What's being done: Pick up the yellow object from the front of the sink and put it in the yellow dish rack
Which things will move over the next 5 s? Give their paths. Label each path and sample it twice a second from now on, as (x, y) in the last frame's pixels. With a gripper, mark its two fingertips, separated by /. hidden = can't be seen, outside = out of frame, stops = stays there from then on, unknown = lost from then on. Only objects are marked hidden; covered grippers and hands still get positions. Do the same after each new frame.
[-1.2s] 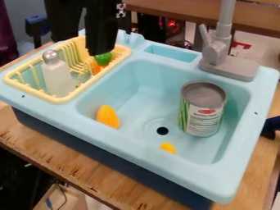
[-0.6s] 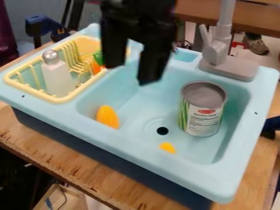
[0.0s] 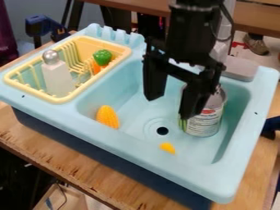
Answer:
yellow toy wedge: (167, 156) (167, 156) (167, 156) (167, 156) (165, 151) (161, 127) (140, 77) (98, 53) (56, 29) (68, 37) (76, 47)
black robot gripper: (153, 99)/(187, 118) (156, 117)/(189, 137) (159, 131)/(192, 153) (157, 142)/(192, 163) (152, 144)/(183, 160) (145, 124)/(164, 134) (123, 72)/(142, 80) (84, 49)/(101, 56) (45, 25)/(60, 32) (54, 34)/(71, 39) (62, 45)/(79, 50)

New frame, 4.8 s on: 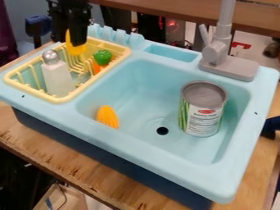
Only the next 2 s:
yellow toy wedge: (76, 43) (76, 53) (77, 59) stops
black robot gripper: (59, 40)/(78, 45) (64, 51)/(79, 55) (63, 50)/(80, 54) (58, 32)/(80, 36) (54, 10)/(78, 16)

